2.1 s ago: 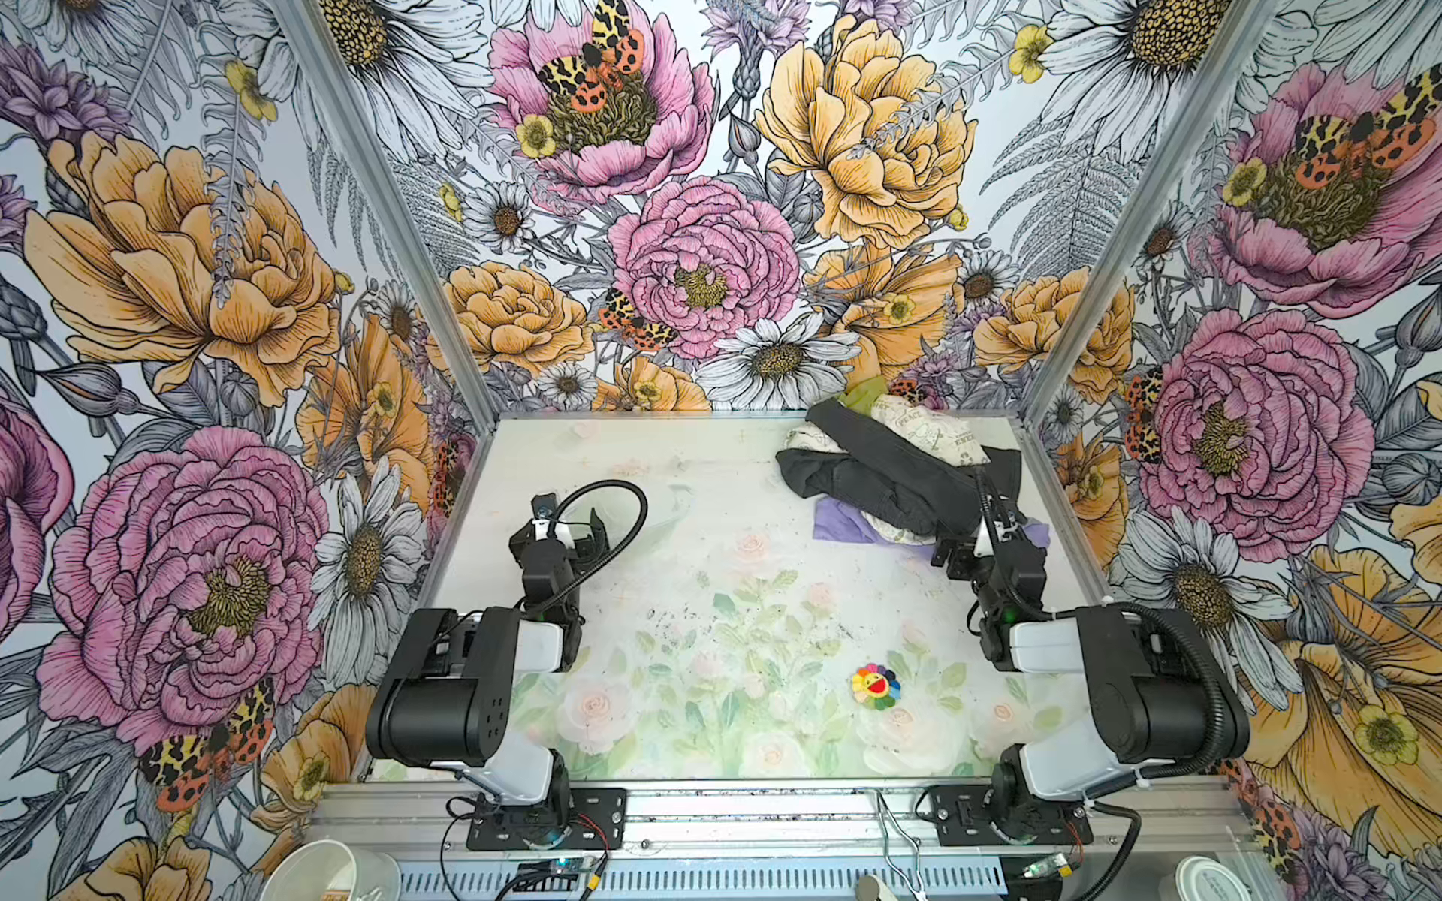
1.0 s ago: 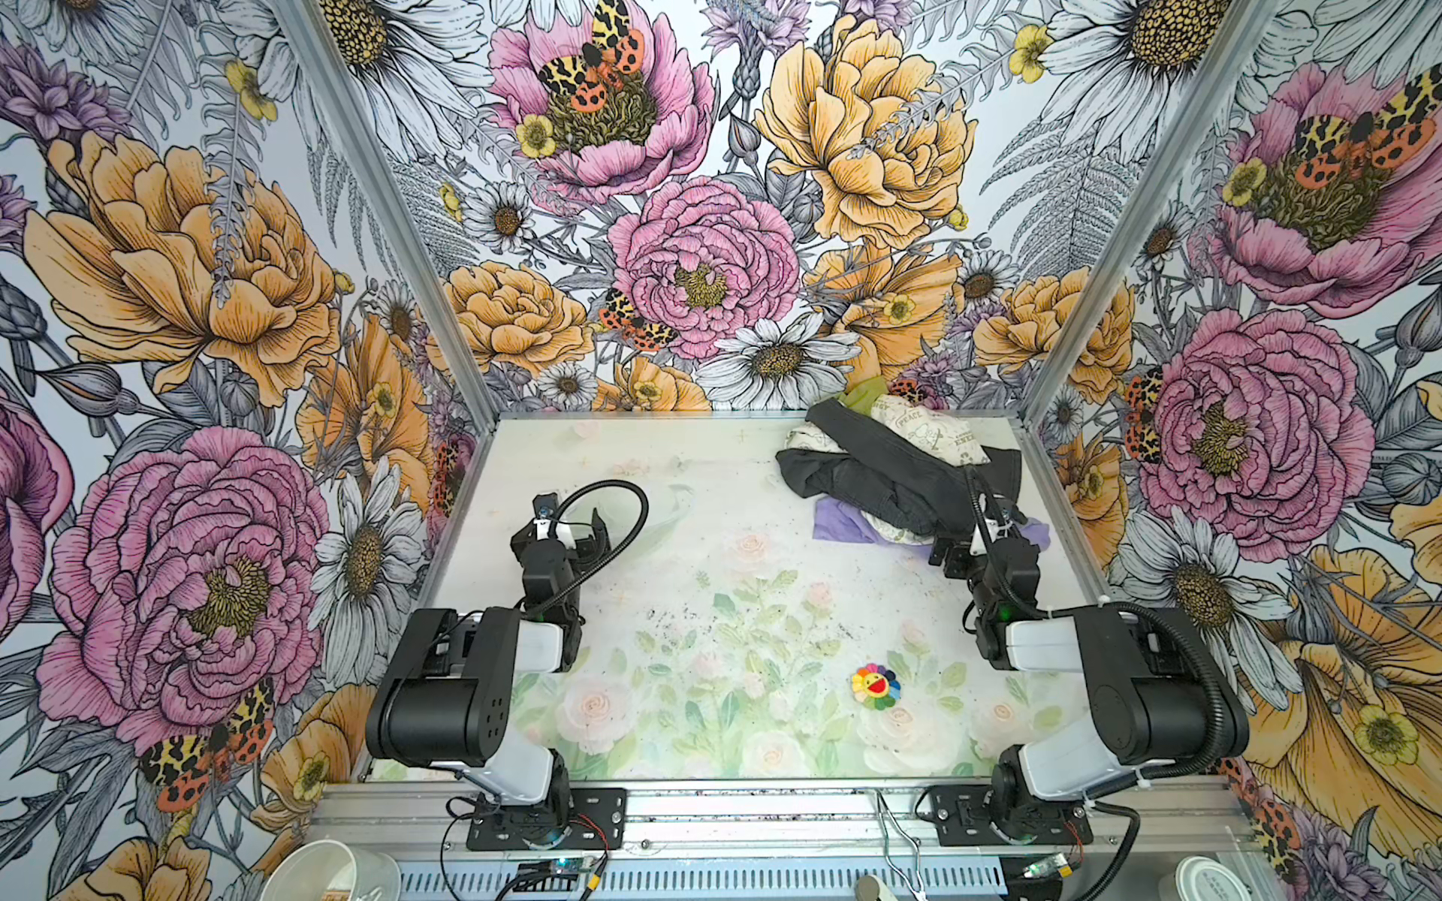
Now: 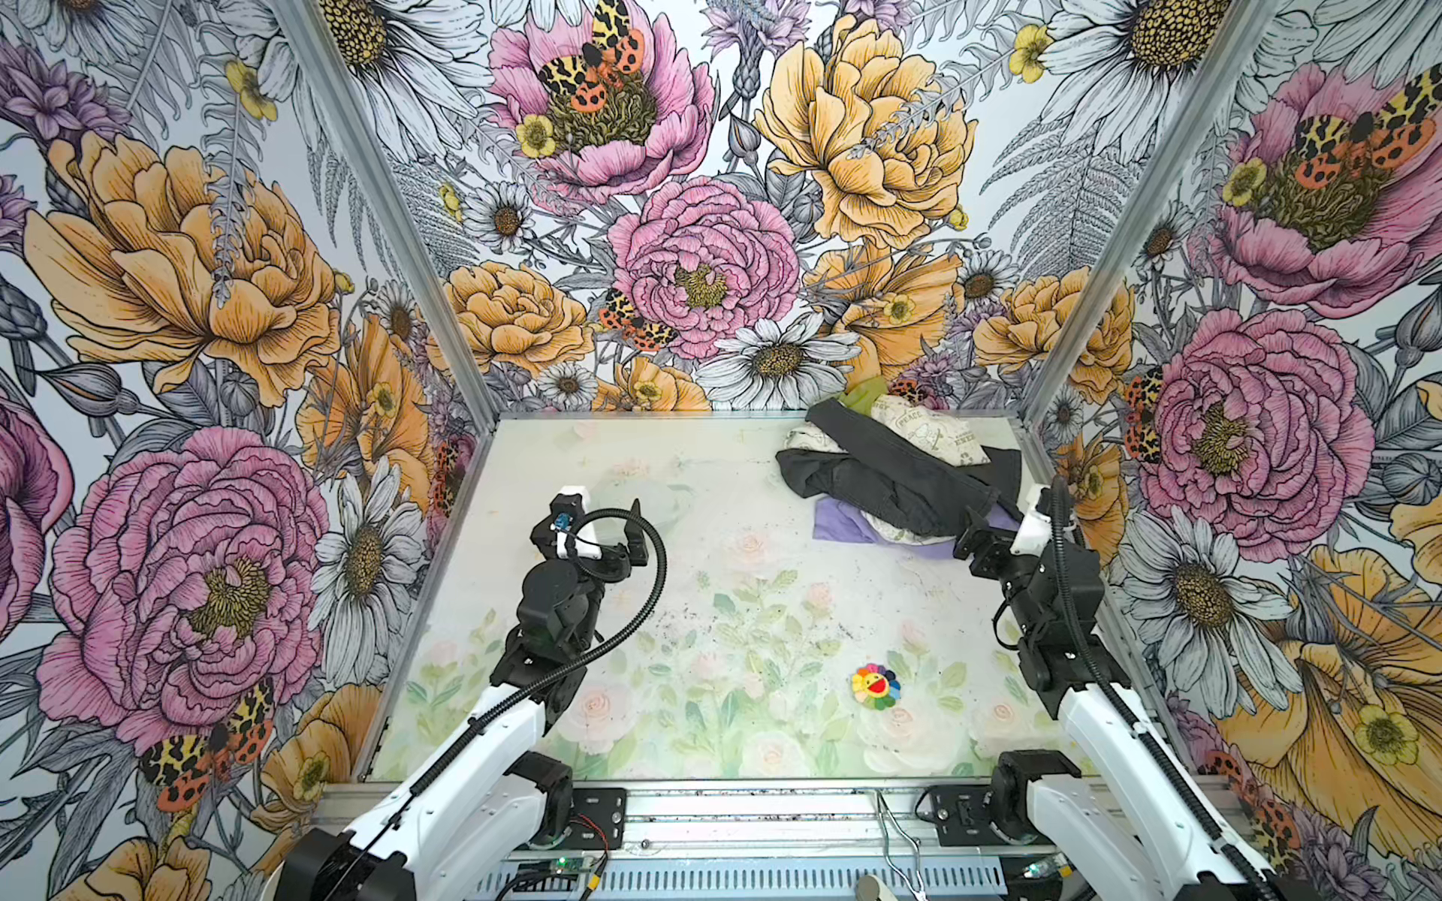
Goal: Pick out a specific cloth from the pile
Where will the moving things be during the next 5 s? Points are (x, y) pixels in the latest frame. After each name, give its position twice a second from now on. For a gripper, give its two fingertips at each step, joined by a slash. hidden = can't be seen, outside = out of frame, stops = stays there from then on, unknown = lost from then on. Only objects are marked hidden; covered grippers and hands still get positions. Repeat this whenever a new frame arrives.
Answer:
purple cloth: (912, 520) (912, 520) (912, 520) (912, 520) (912, 520) (912, 520) (912, 521) (912, 523) (912, 529) (934, 540) (942, 532)
robot's left gripper: (571, 501)/(636, 502) (606, 517)/(666, 525) (615, 517)/(673, 526) (613, 515)/(672, 524) stops
robot's right gripper: (962, 508)/(1019, 520) (914, 530)/(954, 538) (942, 529)/(972, 544) (962, 534)/(976, 553) (951, 548)/(959, 562) (944, 545)/(949, 557) (943, 546)/(943, 548) (952, 523)/(952, 524) (968, 494)/(968, 495) (978, 469)/(978, 471) (992, 433)/(993, 434)

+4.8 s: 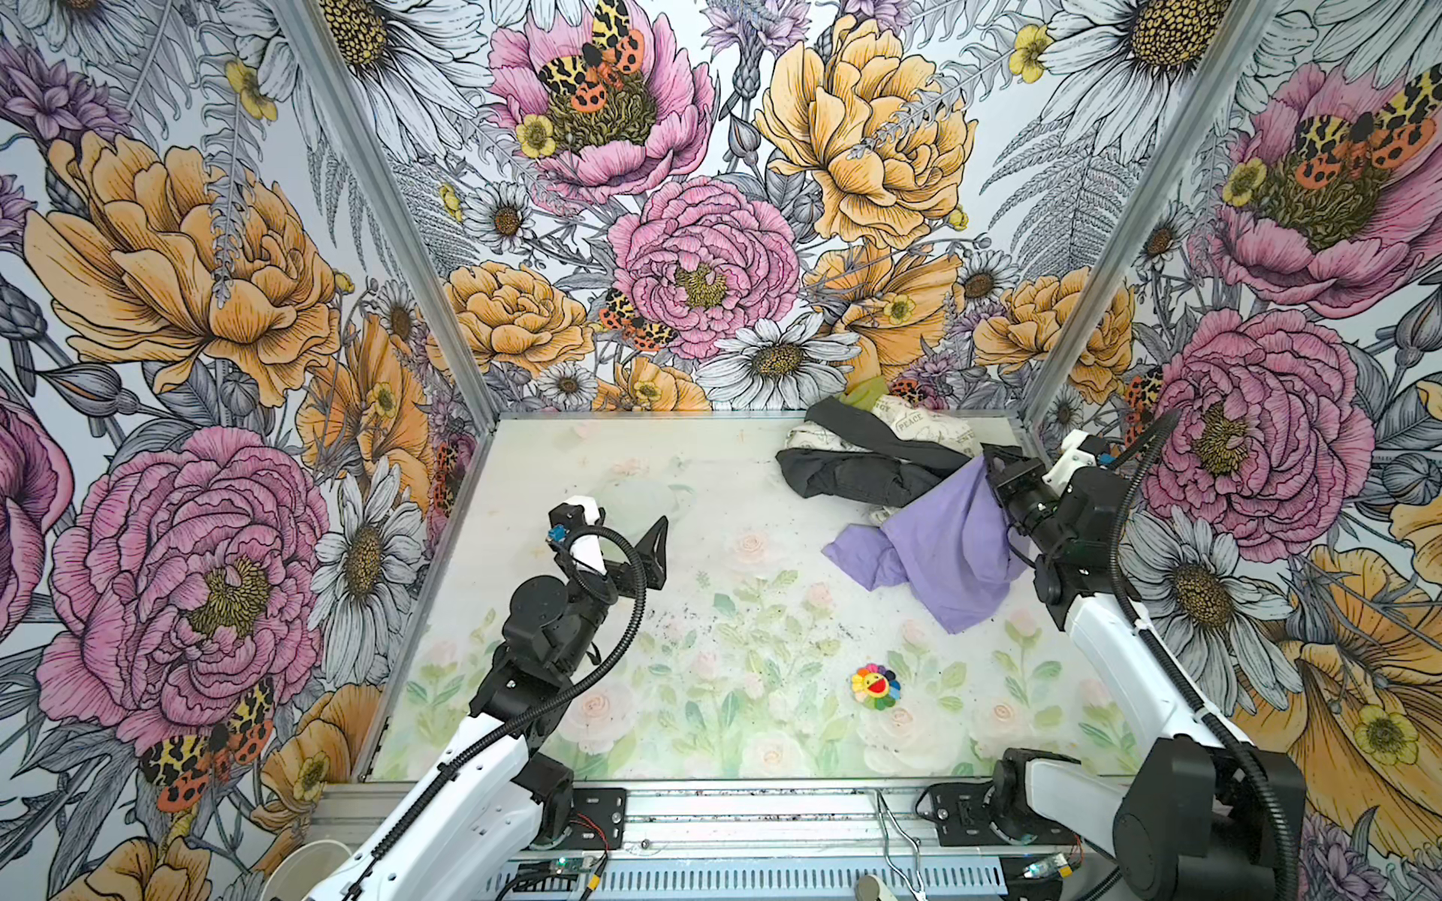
purple cloth: (942, 543) (942, 517) (933, 478) (878, 468) (782, 487) (750, 543) (764, 543) stops
robot's left gripper: (605, 511)/(665, 520) (605, 511)/(665, 520) (613, 512)/(671, 523) (618, 513)/(675, 526) (618, 513)/(674, 525) (620, 515)/(676, 525) (658, 522)/(704, 523) (702, 539)/(737, 538) (710, 547)/(743, 544) stops
robot's right gripper: (987, 448)/(987, 449) (992, 406)/(992, 407) (975, 350)/(976, 350) (895, 335)/(896, 335) (784, 361)/(785, 361) (767, 439)/(797, 433) (816, 428)/(864, 416) (842, 442)/(893, 431) (852, 446)/(902, 436) stops

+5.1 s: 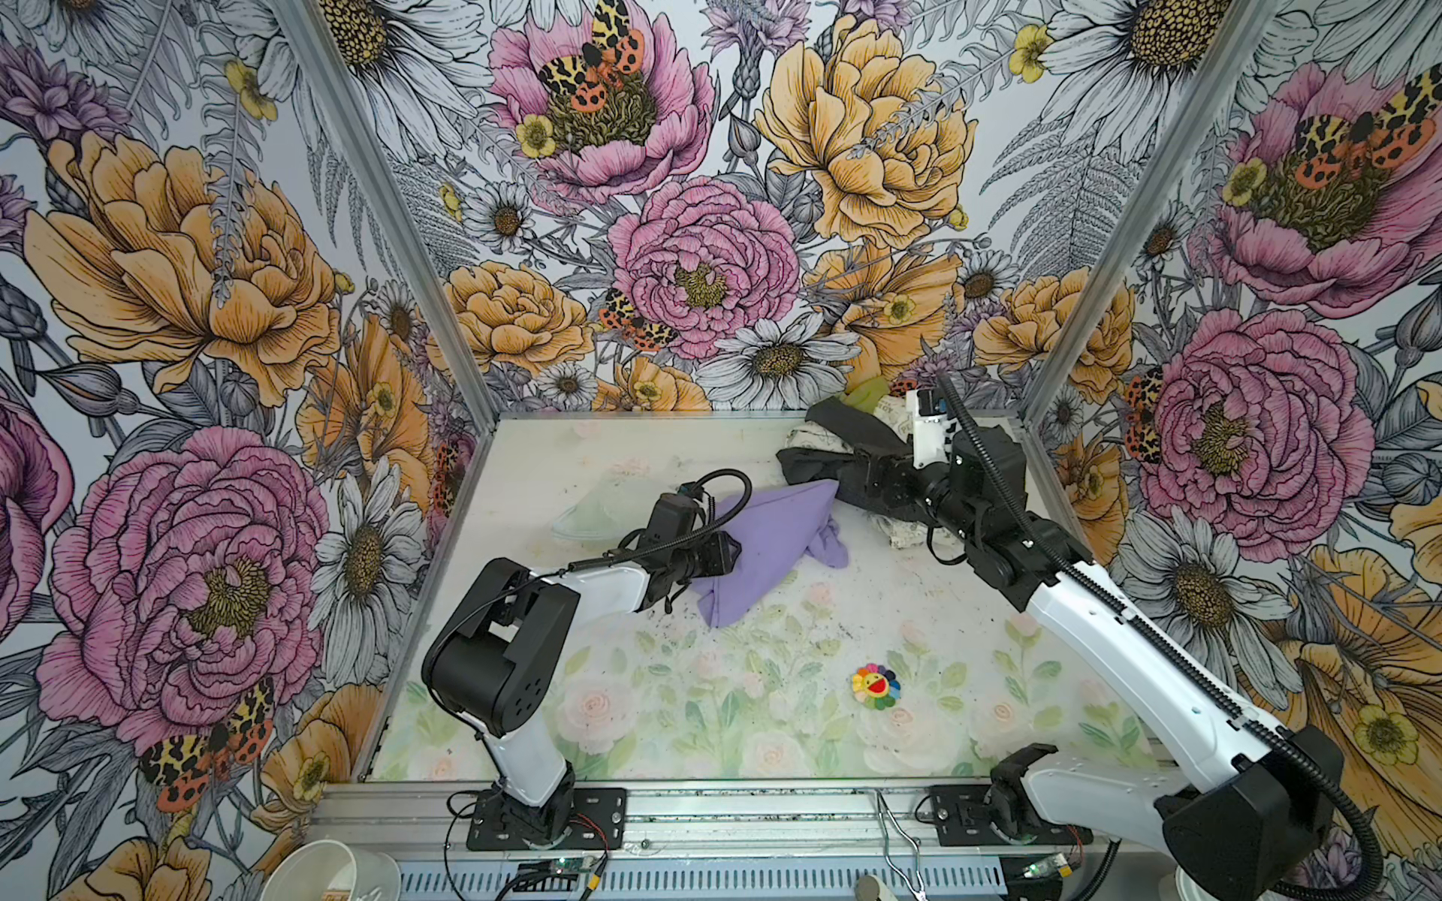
purple cloth: (764, 543) (764, 543) (763, 541) (762, 532) (658, 435) (602, 408) (620, 518) (620, 523) stops
robot's left gripper: (720, 550)/(740, 548) (712, 547)/(735, 544) (727, 547)/(730, 546) (721, 501)/(722, 501) (638, 354)/(639, 354) (588, 333)/(590, 333) (594, 518)/(596, 518) (554, 554)/(579, 540) (562, 488)/(616, 468) (611, 522)/(657, 502) (594, 561)/(634, 533)
robot's right gripper: (857, 448)/(907, 439) (860, 449)/(910, 440) (862, 450)/(912, 442) (866, 452)/(916, 444) (867, 451)/(918, 443) (867, 451)/(918, 443) (869, 468)/(920, 460) (872, 470)/(923, 462) (872, 469)/(929, 461) stops

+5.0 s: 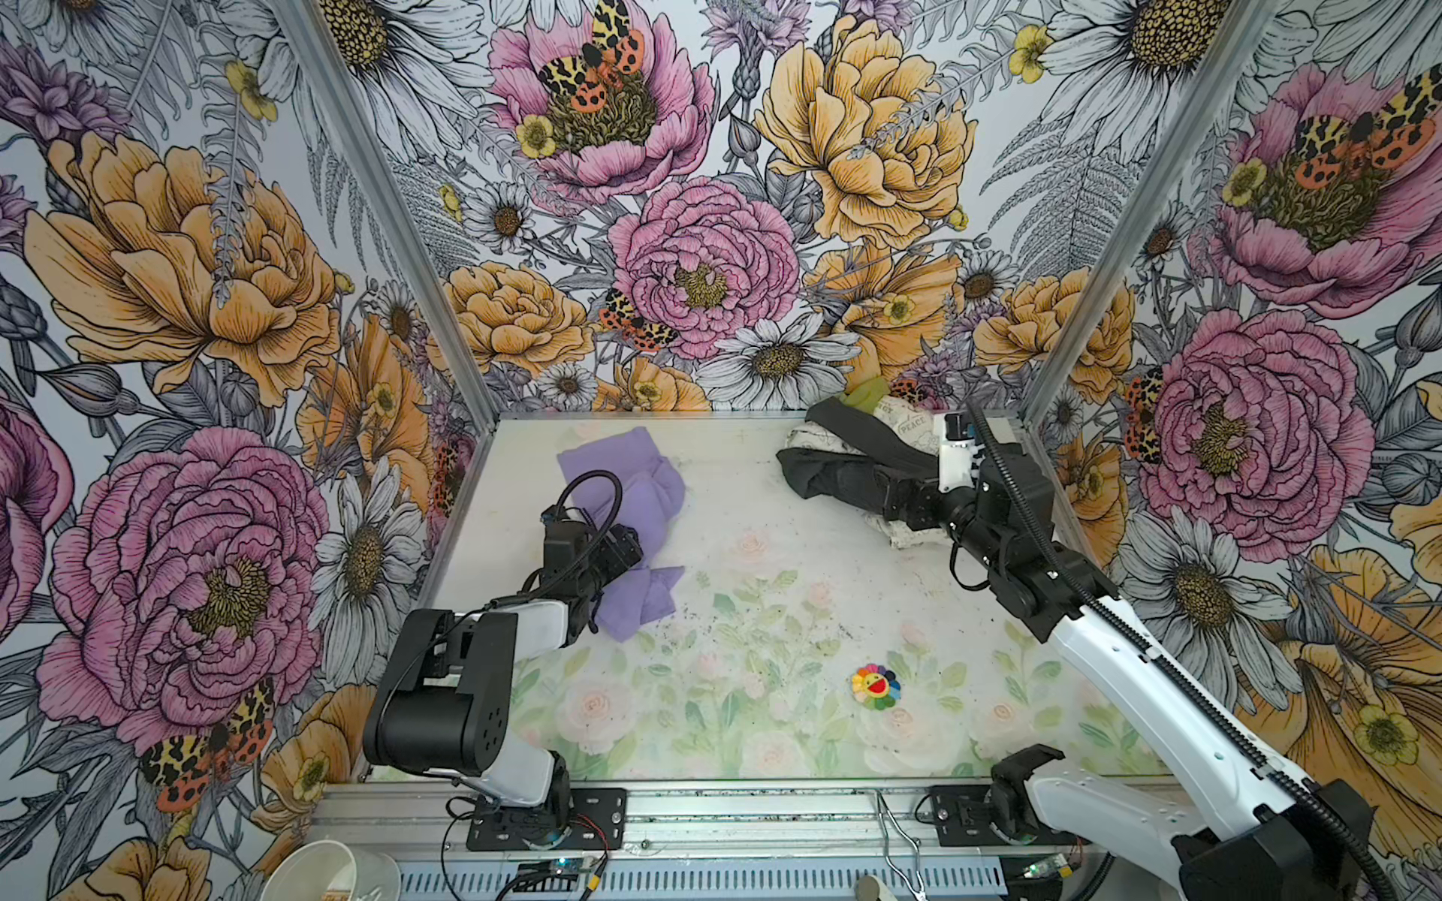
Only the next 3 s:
robot's left gripper: (594, 561)/(634, 533) (571, 534)/(616, 507) (512, 534)/(571, 509) (516, 552)/(576, 533) (522, 542)/(582, 529) (531, 521)/(589, 510) (531, 525)/(589, 515)
robot's right gripper: (877, 468)/(937, 460) (877, 468)/(937, 460) (889, 488)/(951, 483) (927, 523)/(988, 527) (938, 535)/(997, 540) (932, 521)/(988, 523) (930, 521)/(987, 522)

